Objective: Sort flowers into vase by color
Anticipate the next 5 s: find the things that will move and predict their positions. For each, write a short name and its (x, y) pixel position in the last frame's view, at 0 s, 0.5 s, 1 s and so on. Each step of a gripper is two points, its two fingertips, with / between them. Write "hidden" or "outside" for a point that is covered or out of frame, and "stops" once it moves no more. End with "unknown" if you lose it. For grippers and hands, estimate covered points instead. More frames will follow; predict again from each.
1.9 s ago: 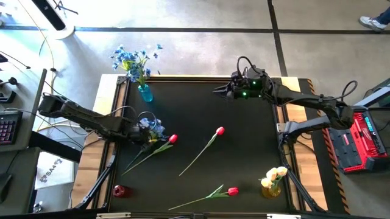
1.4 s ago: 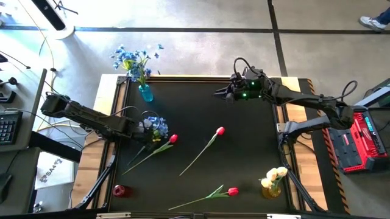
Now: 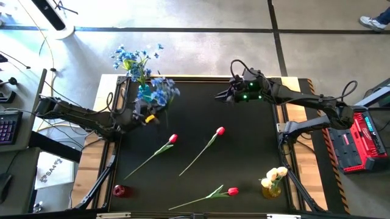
blue flower sprig: (163, 100) (155, 94) (144, 87) (129, 84) (123, 79) (129, 75) (134, 74) (136, 77) (137, 79) (138, 82) (149, 90)
blue flower sprig: (140, 67) (140, 67) (140, 67) (140, 67) (140, 67) (141, 67) (143, 70) (148, 75) (154, 84) (158, 106) (159, 111)
blue flower sprig: (131, 68) (131, 68) (131, 68) (131, 68) (131, 68) (132, 68) (135, 69) (142, 71) (154, 78) (164, 100) (166, 105)
left gripper: (165, 113)/(163, 109) (159, 107)/(156, 104) (150, 100)/(147, 98) (138, 95)/(135, 94) (131, 92)/(128, 90) (136, 87)/(132, 85) (140, 85)/(136, 83) (141, 87)/(138, 85) (143, 89)/(139, 86) (148, 96)/(142, 89) (156, 109)/(150, 99)

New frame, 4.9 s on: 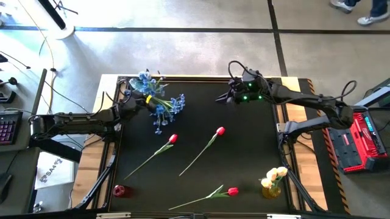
blue flower sprig: (148, 88) (154, 96) (160, 104) (164, 109) (164, 109) (164, 109) (164, 109) (172, 108) (179, 107) (184, 108) (185, 109)
blue flower sprig: (158, 111) (159, 112) (159, 113) (160, 113) (160, 113) (160, 113) (160, 113) (168, 113) (177, 112) (184, 113) (185, 113)
blue flower sprig: (166, 105) (166, 105) (167, 106) (167, 106) (167, 106) (167, 106) (167, 106) (174, 104) (181, 102) (186, 102) (187, 103)
blue glass vase: hidden hidden hidden hidden (138, 93) (138, 93) (137, 93) (141, 97) (146, 100) (149, 105) (150, 108)
left gripper: (157, 108)/(150, 98) (152, 113)/(149, 102) (148, 118)/(149, 107) (146, 116)/(150, 106) (144, 105)/(152, 96) (140, 101)/(149, 94) (136, 99)/(144, 94) (143, 103)/(149, 96) (150, 107)/(153, 99) (155, 111)/(158, 103) (157, 114)/(159, 105)
right gripper: (215, 101)/(217, 97) (217, 106)/(218, 102) (219, 111)/(218, 108) (221, 115)/(219, 112) (222, 116)/(221, 113) (221, 112)/(219, 109) stops

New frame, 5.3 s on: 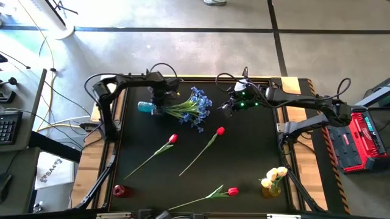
blue flower sprig: (185, 109) (187, 104) (188, 99) (182, 105) (183, 105) (185, 104) (188, 104) (190, 101) (188, 99) stops
blue flower sprig: (185, 113) (188, 109) (189, 103) (185, 115) (186, 115) (188, 114) (192, 112) (196, 108) (195, 108) (198, 108) (199, 107)
blue glass vase: (149, 108) (151, 109) (148, 111) (136, 120) (139, 124) (143, 125) (151, 129) (158, 130) (153, 130) (158, 118) (166, 91)
left gripper: (156, 114)/(158, 105) (161, 113)/(160, 104) (159, 112)/(156, 105) (151, 122)/(148, 115) (154, 124)/(150, 117) (158, 125)/(153, 117) (165, 130)/(161, 121) (171, 130)/(166, 121) (167, 130)/(162, 122) (170, 118)/(164, 111) (174, 89)/(167, 84)
right gripper: (219, 111)/(218, 108) (219, 111)/(217, 108) (219, 112)/(217, 109) (218, 113)/(216, 110) (219, 115)/(218, 112) (217, 116)/(216, 112) (208, 115)/(209, 110) (191, 117)/(191, 111) (188, 115)/(189, 109) (198, 109)/(197, 103) (206, 103)/(205, 97)

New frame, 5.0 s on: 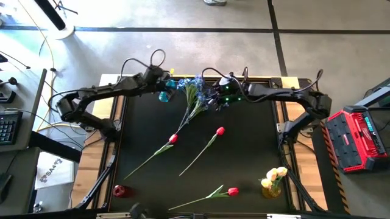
blue glass vase: (166, 91) (155, 89) (148, 93) stops
left gripper: (174, 89)/(167, 84) (161, 88)/(154, 83) (153, 91)/(145, 86) (151, 91)/(142, 86) (151, 89)/(141, 85) (165, 88)/(154, 82) (181, 95)/(177, 85) (186, 98)/(184, 87) (188, 99)/(188, 89) (190, 101)/(191, 91) (189, 101)/(190, 93)
right gripper: (206, 103)/(205, 97) (206, 103)/(205, 98) (202, 105)/(201, 99) (199, 106)/(198, 100) (197, 107)/(196, 101) (197, 107)/(196, 101) (205, 103)/(204, 98) (209, 102)/(208, 97) (212, 103)/(211, 98) stops

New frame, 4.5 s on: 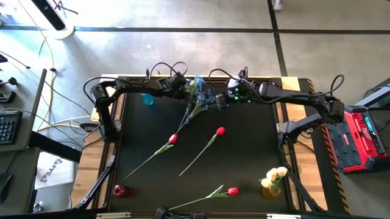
blue flower sprig: (190, 98) (191, 97) (191, 94) (190, 81) (194, 73) (192, 72) (187, 68) (171, 60) (149, 59) (138, 63) (136, 67)
blue flower sprig: (199, 107) (197, 110) (195, 112) stops
blue flower sprig: (194, 98) (194, 99) (193, 100) (190, 103) (188, 104) (189, 102) (190, 99) stops
left gripper: (190, 101)/(191, 91) (189, 101)/(190, 93) (189, 99)/(189, 94) (188, 90)/(186, 86) (189, 85)/(188, 81) (189, 84)/(187, 80) (185, 80)/(183, 77) (170, 73)/(167, 70) (150, 72)/(147, 69) (141, 75)/(138, 73) (139, 79)/(135, 77)
right gripper: (214, 103)/(213, 98) (215, 103)/(214, 98) (215, 103)/(214, 98) (214, 104)/(212, 99) (206, 108)/(205, 103) (199, 115)/(197, 110) (196, 120)/(193, 115) (198, 123)/(195, 118) (200, 119)/(197, 114) (201, 115)/(198, 110) (201, 114)/(199, 109)

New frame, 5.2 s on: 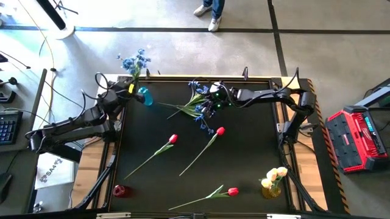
blue flower sprig: (192, 113) (192, 113) (192, 113) (192, 113) (192, 113) (192, 113) (193, 112) (194, 111) (195, 109) (196, 110) (199, 107)
left gripper: (138, 81)/(135, 78) (143, 84)/(139, 82) (145, 86)/(137, 80) (144, 88)/(133, 81) (153, 98)/(148, 89) (166, 110)/(167, 98) (171, 115)/(174, 103) (172, 115)/(175, 104) (172, 115)/(175, 106) (171, 116)/(173, 109) (174, 116)/(176, 109)
right gripper: (201, 114)/(199, 109) (201, 114)/(199, 109) (201, 114)/(199, 109) (204, 112)/(201, 107) (207, 110)/(205, 105) (211, 108)/(208, 103) (211, 109)/(208, 104) (209, 112)/(206, 107) (207, 115)/(204, 110) (207, 116)/(204, 110) (211, 110)/(208, 105)

